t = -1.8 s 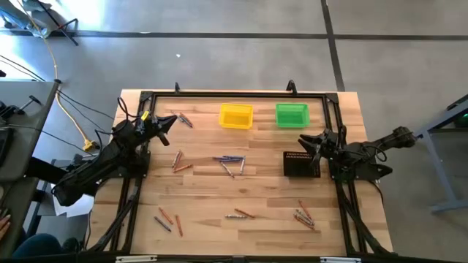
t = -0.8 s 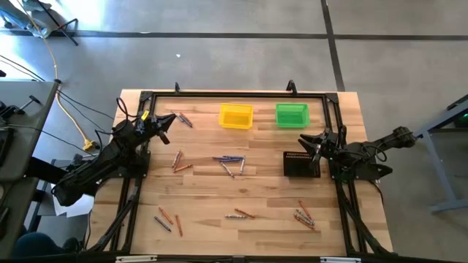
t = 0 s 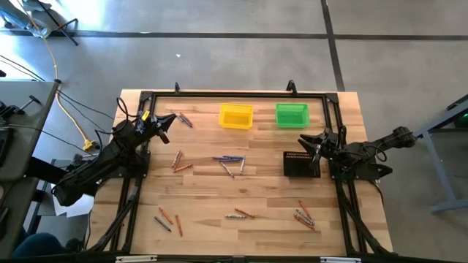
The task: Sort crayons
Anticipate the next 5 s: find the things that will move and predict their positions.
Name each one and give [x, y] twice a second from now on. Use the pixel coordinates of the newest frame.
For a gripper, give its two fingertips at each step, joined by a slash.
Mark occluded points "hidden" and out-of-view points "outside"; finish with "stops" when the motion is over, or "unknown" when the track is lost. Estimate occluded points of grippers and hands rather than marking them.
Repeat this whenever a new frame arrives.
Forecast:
robot's left gripper: [175, 115]/[176, 115] [176, 116]/[177, 116] [181, 123]/[181, 123] [179, 125]/[179, 126] [174, 133]/[174, 133] [189, 136]/[189, 137] [208, 152]/[208, 153] [209, 159]/[209, 160] stops
robot's right gripper: [298, 140]/[300, 136] [298, 139]/[300, 136] [298, 143]/[298, 139] [295, 142]/[296, 138] [283, 153]/[285, 149] [293, 161]/[297, 157] [304, 184]/[308, 181] [303, 199]/[307, 196] [299, 206]/[303, 203] stops

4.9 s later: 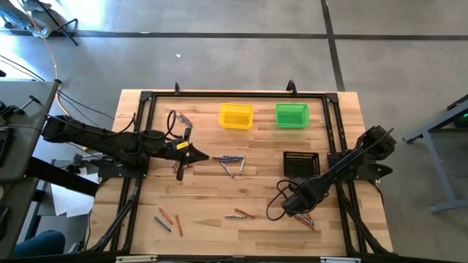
robot's left gripper: [209, 158]/[209, 158] [209, 158]/[209, 158] [209, 158]/[209, 158] [209, 158]/[209, 158] [209, 158]/[209, 158] [210, 154]/[210, 155] [210, 154]/[210, 154] [209, 155]/[209, 156] [209, 147]/[209, 148] stops
robot's right gripper: [302, 206]/[306, 204] [303, 205]/[303, 205] [303, 206]/[303, 206] [301, 206]/[301, 206] [293, 197]/[293, 197] [289, 163]/[289, 163] [298, 128]/[298, 128] [302, 102]/[302, 102] [294, 103]/[294, 103] [292, 108]/[293, 108] [290, 111]/[293, 109]

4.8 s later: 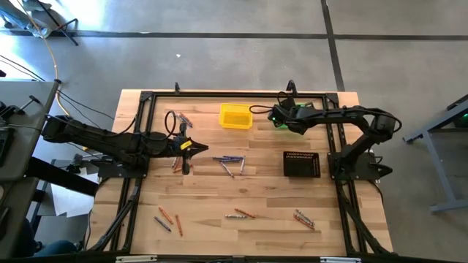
orange crayon: [304, 223] [304, 223] [304, 223] [304, 223] hidden hidden hidden [301, 236] [299, 239] stops
gray crayon: [303, 219] [303, 219] [303, 219] [303, 219] hidden hidden hidden hidden [301, 229] stops
robot's right gripper: [290, 110]/[293, 109] [286, 120]/[290, 119] [278, 161]/[281, 159] [287, 204]/[290, 203] [298, 223]/[302, 222] [304, 216]/[308, 215] [303, 217]/[307, 216] [303, 216]/[307, 215] [305, 215]/[306, 215] [309, 179]/[309, 179] [310, 155]/[310, 155]

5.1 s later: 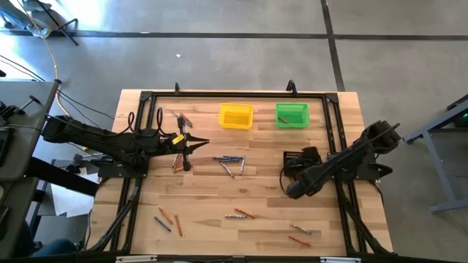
robot's right gripper: [310, 155]/[310, 155] [304, 158]/[308, 158] [299, 168]/[305, 167] [287, 212]/[293, 210] [292, 240]/[297, 238] [293, 240]/[298, 237] [295, 240]/[300, 237] [295, 239]/[298, 237] [291, 234]/[291, 234] [287, 158]/[287, 158] [297, 111]/[297, 111]

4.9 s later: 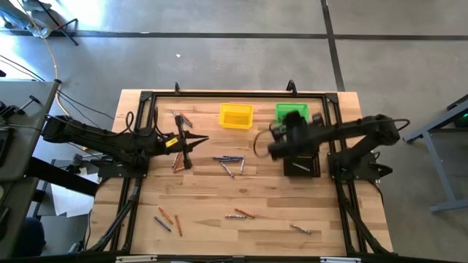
robot's left gripper: [209, 137]/[209, 137] [206, 119]/[206, 120] [205, 111]/[205, 112] [204, 111]/[205, 111] [205, 112]/[205, 112] stops
robot's right gripper: [294, 116]/[294, 115] [297, 107]/[297, 107] [291, 109]/[291, 109] [287, 111]/[290, 110] [276, 142]/[279, 140] [290, 203]/[294, 202] [305, 229]/[309, 227] [301, 230]/[304, 227] [298, 227]/[302, 225] [298, 224]/[298, 224] [291, 207]/[291, 207]

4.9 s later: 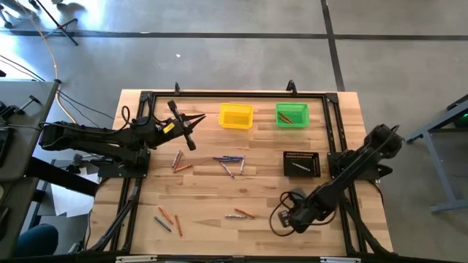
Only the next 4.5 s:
robot's left gripper: [206, 115]/[206, 115] [206, 115]/[206, 115] [206, 115]/[206, 115] [206, 115]/[206, 115] [206, 115]/[206, 115] [206, 116]/[206, 116] [204, 126]/[204, 126] [201, 138]/[201, 139] [200, 151]/[200, 151] [198, 156]/[198, 157]
robot's right gripper: [293, 217]/[293, 217] [303, 165]/[304, 165] [304, 162]/[304, 161] [304, 161]/[307, 160] [282, 161]/[285, 159] [255, 154]/[258, 151] [245, 153]/[248, 151] [242, 153]/[244, 150] [236, 153]/[238, 150] [234, 155]/[236, 152]

